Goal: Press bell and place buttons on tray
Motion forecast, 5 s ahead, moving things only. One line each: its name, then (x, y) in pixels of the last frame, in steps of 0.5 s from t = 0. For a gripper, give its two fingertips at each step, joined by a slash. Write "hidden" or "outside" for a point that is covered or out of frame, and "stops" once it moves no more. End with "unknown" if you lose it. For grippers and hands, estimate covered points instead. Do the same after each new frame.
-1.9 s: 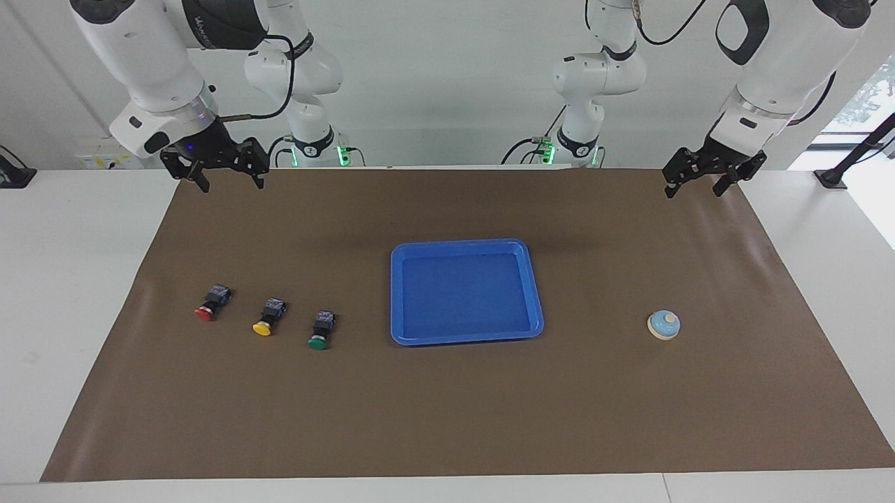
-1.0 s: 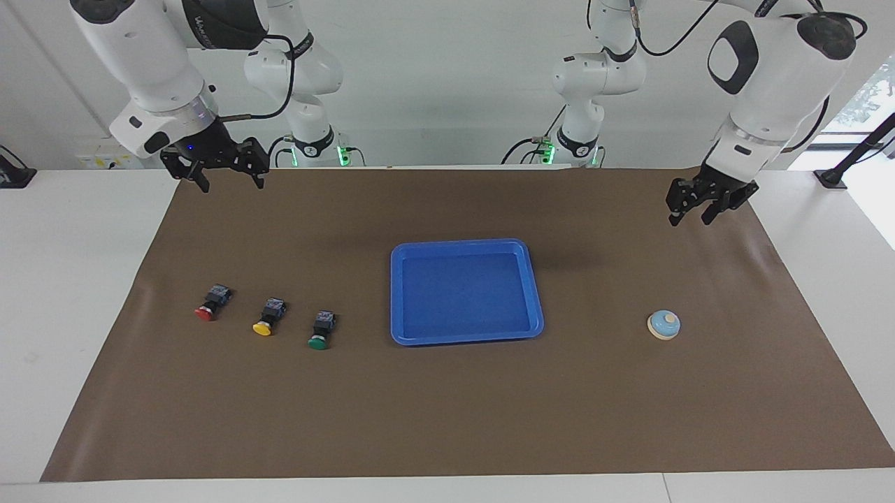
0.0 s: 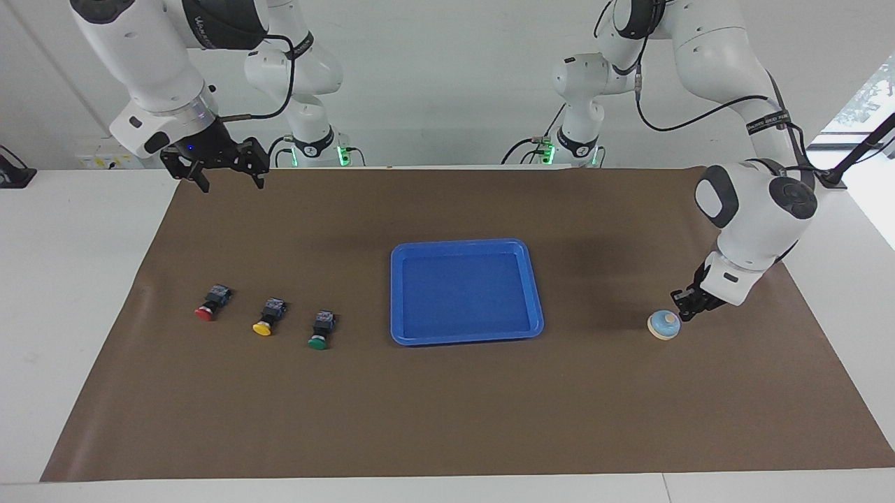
robot's left gripper: (688, 316)/(688, 316) (681, 318)/(681, 318) (674, 320)/(675, 320) (680, 304)/(683, 303) (690, 220)/(728, 216) (684, 194)/(728, 191) stops
robot's right gripper: (208, 187)/(259, 184) (208, 187)/(259, 184) (209, 187)/(259, 184) (209, 187)/(259, 184) (209, 187)/(259, 184) (209, 187)/(259, 184) (209, 187)/(259, 184) (208, 187)/(259, 184) (204, 185)/(255, 183) (217, 203)/(265, 203) (263, 246)/(306, 250)

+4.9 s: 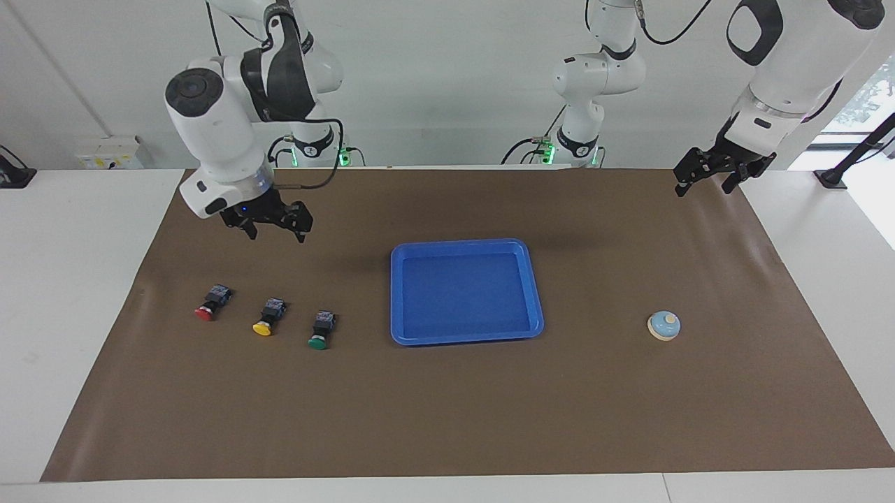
green push button: (322, 330) (322, 330) (322, 330) (322, 330) (320, 331) (351, 314) (394, 294) (425, 286) stops
robot's right gripper: (258, 238)/(302, 242) (288, 281)/(327, 285) (298, 305)/(337, 309) (302, 318)/(339, 322) (314, 323)/(330, 325) (312, 315)/(329, 317) (395, 282)/(412, 284) (419, 282)/(435, 284) (416, 285)/(432, 287) (404, 278)/(438, 285) (330, 276)/(370, 287)

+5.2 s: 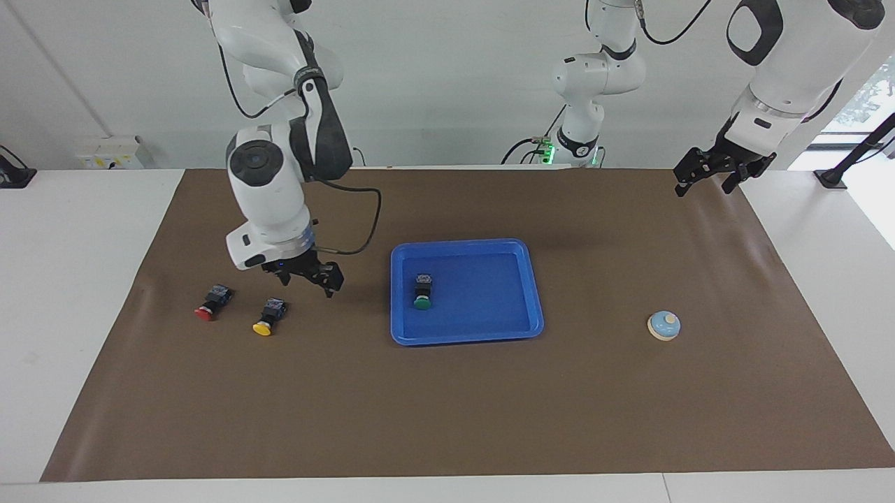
yellow push button: (268, 317) (268, 317) (268, 317) (266, 317) (270, 313) (331, 294) (426, 259) (463, 265) (463, 271) stops
robot's right gripper: (288, 282)/(328, 293) (240, 293)/(276, 305) (248, 302)/(282, 313) (262, 309)/(281, 315) (268, 307)/(284, 311) (326, 286)/(343, 289) (424, 250)/(440, 253) (455, 261)/(471, 263) (456, 268)/(471, 269) (450, 269)/(472, 272) (394, 269)/(431, 281)

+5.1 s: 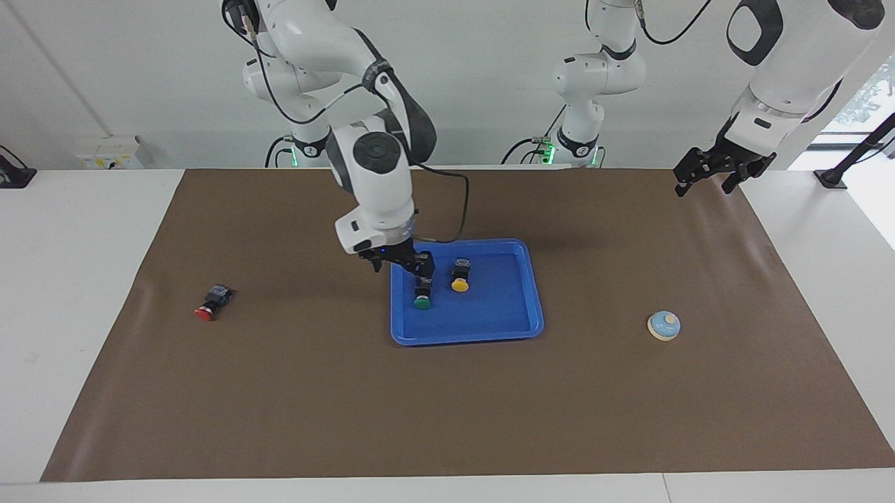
red push button: (213, 302) (213, 302) (213, 302) (213, 302) (213, 302) (213, 302) (234, 300) (311, 282) (413, 253) (475, 249) (491, 260)
robot's right gripper: (376, 270)/(415, 282) (254, 282)/(293, 294) (190, 289)/(227, 301) (195, 291)/(228, 305) (197, 291)/(228, 305) (210, 297)/(225, 303) (225, 297)/(240, 302) (297, 279)/(314, 284) (413, 243)/(429, 248) (476, 247)/(492, 250) (485, 258)/(501, 261)

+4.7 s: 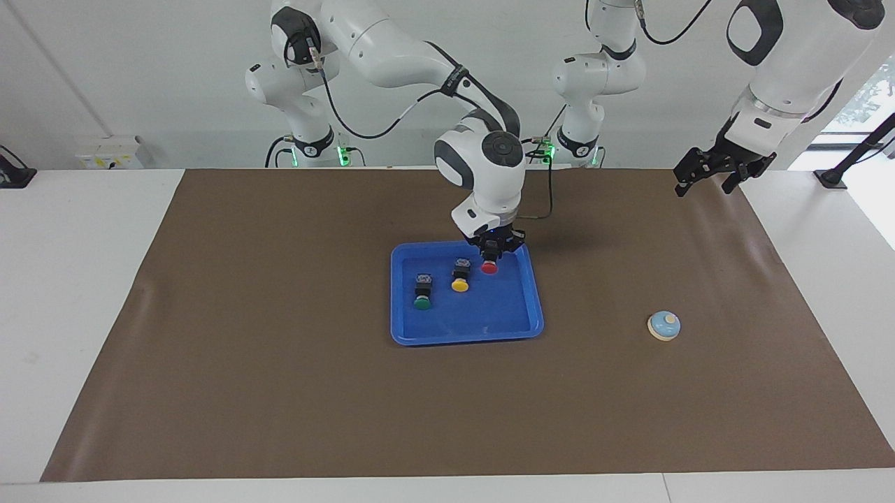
robot's right gripper: (483, 253)/(499, 256) (486, 261)/(502, 264) (486, 260)/(506, 263) (461, 263)/(497, 271) (368, 272)/(410, 280) (274, 265)/(321, 264) (213, 214)/(264, 214) (199, 176)/(250, 178) stops

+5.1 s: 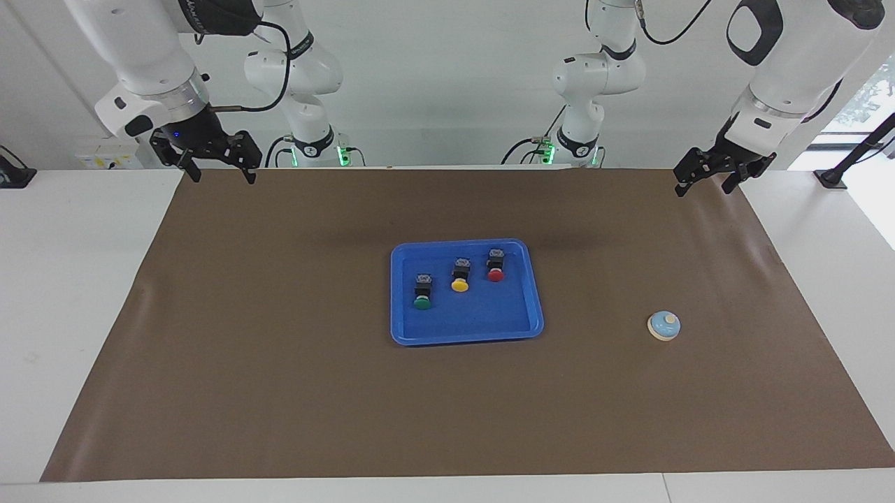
robot's left gripper: (683, 192)/(726, 188) (683, 192)/(726, 188) (676, 209)/(713, 206) (684, 271)/(684, 271) (684, 304)/(684, 304) (680, 313)/(681, 313) (677, 320)/(678, 320) (682, 310)/(684, 310) (698, 252)/(721, 250) (688, 202)/(732, 198) (676, 198)/(720, 196)

